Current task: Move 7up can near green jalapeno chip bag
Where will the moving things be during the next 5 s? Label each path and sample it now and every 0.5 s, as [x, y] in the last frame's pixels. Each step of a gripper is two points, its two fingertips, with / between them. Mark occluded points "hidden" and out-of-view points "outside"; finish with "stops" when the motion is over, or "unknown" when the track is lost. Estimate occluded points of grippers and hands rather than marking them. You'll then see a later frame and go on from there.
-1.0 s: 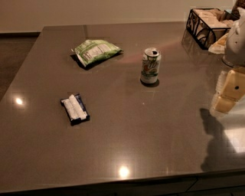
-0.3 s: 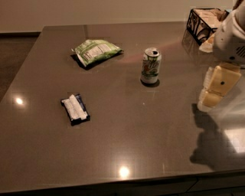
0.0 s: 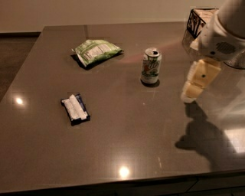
7up can: [151, 66] [151, 66] [151, 66] [151, 66] [151, 66] [150, 67] [147, 68] [144, 64] [138, 57] [129, 51] [122, 49]
robot gripper: [186, 100]/[191, 46] [171, 89]/[185, 43] [156, 77]/[178, 41] [147, 73]/[170, 40] [140, 73]/[163, 42] [136, 72]/[156, 48] [138, 70]/[148, 58] [136, 65]/[144, 54] [130, 57]/[139, 47] [120, 52]/[130, 42] [113, 50]/[123, 39]

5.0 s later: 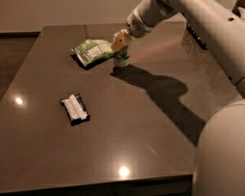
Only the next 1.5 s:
7up can: [122, 49] [117, 49] [114, 50] [114, 51]
robot gripper: [113, 50]/[123, 39] [108, 49]/[118, 39] [106, 50]/[115, 40] [100, 52]/[118, 33]

